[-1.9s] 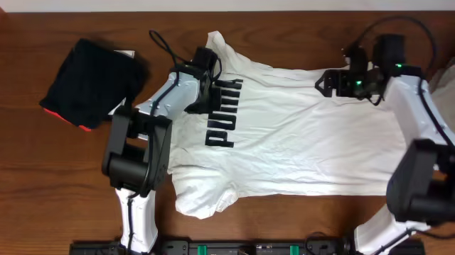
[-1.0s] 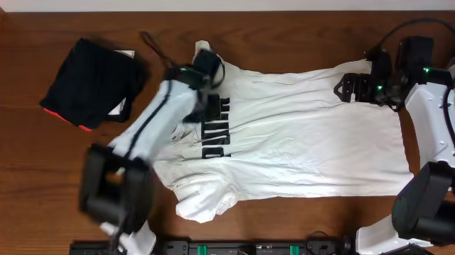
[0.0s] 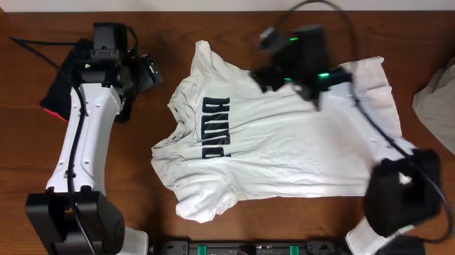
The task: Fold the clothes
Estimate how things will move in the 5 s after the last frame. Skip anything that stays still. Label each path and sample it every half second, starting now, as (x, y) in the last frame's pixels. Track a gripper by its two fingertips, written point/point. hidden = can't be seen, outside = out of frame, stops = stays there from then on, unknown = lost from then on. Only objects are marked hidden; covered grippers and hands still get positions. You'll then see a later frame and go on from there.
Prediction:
robot's right gripper: (245, 74)/(268, 56) (210, 85)/(227, 69) (213, 77)/(229, 63) (212, 89)/(225, 78) (220, 79)/(220, 79) (220, 74)/(220, 74) (247, 51)/(247, 51) (247, 36)/(248, 36) (248, 28)/(273, 16) (274, 55)/(274, 55) (265, 83)/(265, 83)

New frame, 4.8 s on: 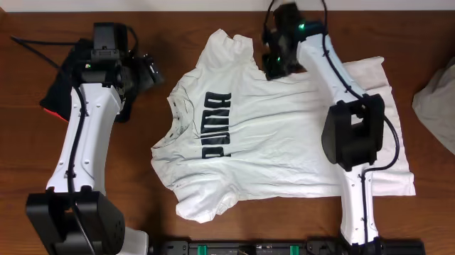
robot's right gripper: (269, 77)/(269, 77) (261, 83)/(261, 83) (260, 75)/(260, 75) (264, 55)/(264, 55) (280, 59)/(280, 59) (278, 81)/(278, 81) (282, 62)/(282, 62) (320, 57)/(325, 57) (340, 77)/(340, 77) (338, 66)/(338, 66) (339, 60)/(343, 61)

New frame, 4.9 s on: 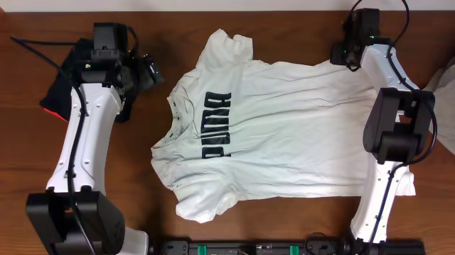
robot's left gripper: (121, 87)/(153, 72) (121, 87)/(153, 72) (121, 87)/(153, 72) (134, 86)/(165, 73) (164, 91)/(178, 90) (176, 96)/(189, 95) (178, 98)/(191, 97) (167, 98)/(181, 98) (164, 100)/(177, 102) (170, 96)/(176, 98) (167, 93)/(178, 95)
robot's right gripper: (337, 56)/(341, 57) (384, 52)/(395, 55) (407, 90)/(425, 98) (382, 120)/(410, 133) (366, 129)/(400, 147) stops

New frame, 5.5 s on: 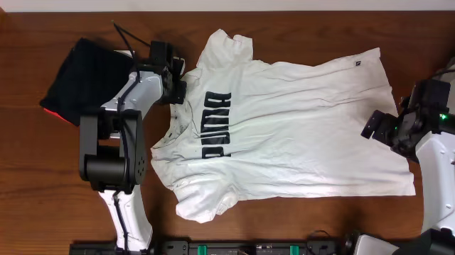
robot's left gripper: (173, 94)/(174, 94) (158, 92)/(158, 92) (144, 91)/(159, 92) (129, 99)/(149, 92) (165, 145)/(186, 141) (170, 190)/(192, 188) (170, 217)/(197, 210) (176, 216)/(201, 208) stops
robot's right gripper: (367, 130)/(402, 148) (368, 130)/(402, 148) (368, 130)/(402, 148) (368, 130)/(402, 148) (368, 130)/(402, 148) (368, 130)/(402, 148) (364, 129)/(398, 147) (363, 133)/(396, 152) (393, 150)/(419, 179) (401, 174)/(417, 200) (401, 176)/(414, 197)

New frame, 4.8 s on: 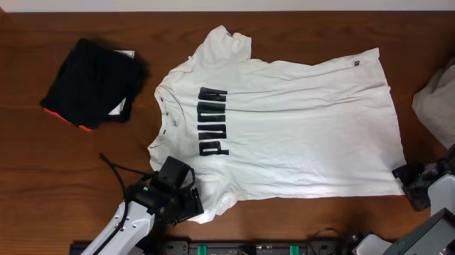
white PUMA T-shirt: (277, 125) (277, 125) (277, 125) (277, 125) (276, 127) (275, 122) (273, 111) (273, 106) (273, 104) stops
robot's left gripper: (177, 216)/(202, 207) (177, 216)/(202, 207) (183, 214)/(196, 209) (189, 212)/(190, 212) (188, 211)/(189, 211) (183, 186)/(184, 186) (173, 155)/(174, 155) (179, 122)/(179, 122) (179, 115)/(180, 115) (175, 114)/(176, 114) (172, 111)/(179, 110)
robot's right gripper: (401, 175)/(414, 197) (398, 180)/(409, 199) (400, 184)/(406, 195) (404, 189)/(404, 189) (399, 180)/(399, 180) (410, 165)/(410, 165) (416, 144)/(416, 144) (409, 129)/(409, 129) (402, 115)/(402, 115) (398, 109)/(398, 109) (384, 102)/(396, 112)

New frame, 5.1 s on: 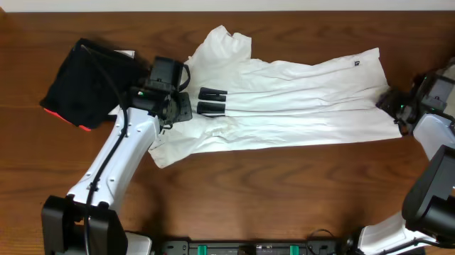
white PUMA T-shirt: (272, 102) (272, 102) (272, 102) (272, 102) (272, 103) (273, 108) stops
robot's left gripper: (168, 110)/(183, 108) (164, 122)/(177, 120) (177, 140)/(178, 139) (180, 136)/(181, 135) (182, 148)/(182, 148) (171, 158)/(171, 157) (169, 148)/(169, 148) (193, 132)/(194, 132) (200, 130)/(211, 132) (204, 131)/(214, 134) (206, 135)/(215, 139)
robot's right gripper: (381, 95)/(398, 107) (369, 105)/(383, 114) (382, 123)/(382, 123) (377, 130)/(377, 130) (378, 134)/(378, 134) (381, 152)/(381, 152) (382, 154)/(383, 155) (381, 153)/(398, 163) (377, 151)/(408, 170) stops

